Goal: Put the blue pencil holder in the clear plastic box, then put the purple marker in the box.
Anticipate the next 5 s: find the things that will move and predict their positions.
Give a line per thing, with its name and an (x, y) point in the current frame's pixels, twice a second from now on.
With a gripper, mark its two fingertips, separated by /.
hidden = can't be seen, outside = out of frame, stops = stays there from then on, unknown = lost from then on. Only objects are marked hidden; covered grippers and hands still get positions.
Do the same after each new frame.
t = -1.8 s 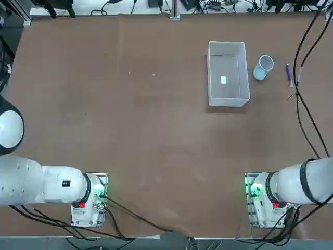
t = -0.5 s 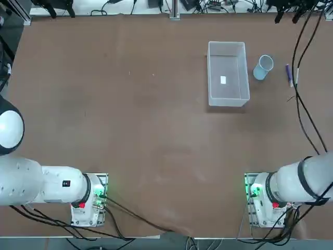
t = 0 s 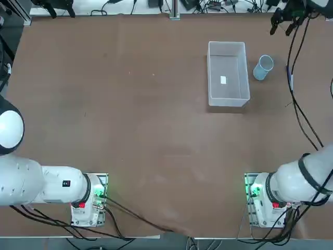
blue pencil holder: (263, 67) (263, 67) (263, 67) (263, 67) (262, 67) (263, 66) (267, 52) (261, 43) (245, 47) (233, 57) (226, 65)
right gripper: (272, 34)/(287, 35) (268, 47)/(281, 48) (267, 56)/(279, 57) (266, 62)/(277, 63) (266, 65)/(273, 66) (269, 65)/(273, 65) (274, 49)/(277, 50) (268, 40)/(272, 41) (252, 45)/(255, 46) (239, 55)/(242, 56) (231, 63)/(234, 64)

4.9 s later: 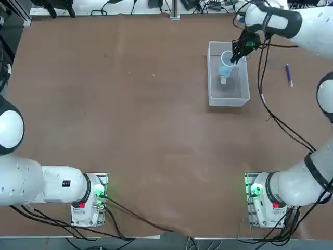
blue pencil holder: (226, 64) (224, 67) (221, 70) (219, 73) stops
right gripper: (232, 62)/(235, 64) (229, 65)/(232, 67) (226, 68)/(229, 70) (223, 71)/(226, 73) (222, 73)/(225, 74) (219, 72)/(227, 74) (224, 62)/(236, 66) (250, 41)/(264, 45) (264, 49)/(277, 52) (278, 58)/(290, 60) (288, 66)/(299, 68)

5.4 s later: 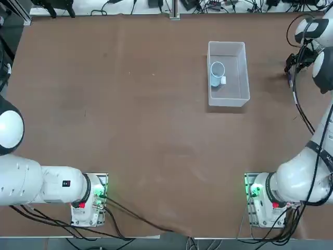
purple marker: (289, 76) (289, 76) (290, 76) (291, 76) (291, 74) (287, 55) (271, 43) (256, 49) (247, 64) (239, 78) (235, 86)
right gripper: (286, 72)/(296, 73) (285, 74)/(294, 76) (287, 75)/(292, 76) (288, 75)/(292, 76) (288, 72)/(292, 73) (285, 53)/(289, 54) (268, 40)/(273, 41) (253, 46)/(257, 47) (245, 61)/(249, 62) (237, 76)/(241, 77) (233, 84)/(236, 84)

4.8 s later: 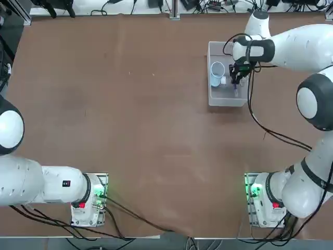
right gripper: (233, 83)/(237, 84) (232, 84)/(236, 85) (231, 84)/(235, 85) (230, 83)/(236, 84) (229, 81)/(236, 82) (229, 74)/(239, 74) (233, 58)/(247, 59) (243, 36)/(258, 38) (259, 20)/(276, 20) (271, 11)/(290, 10) (281, 7)/(301, 6)

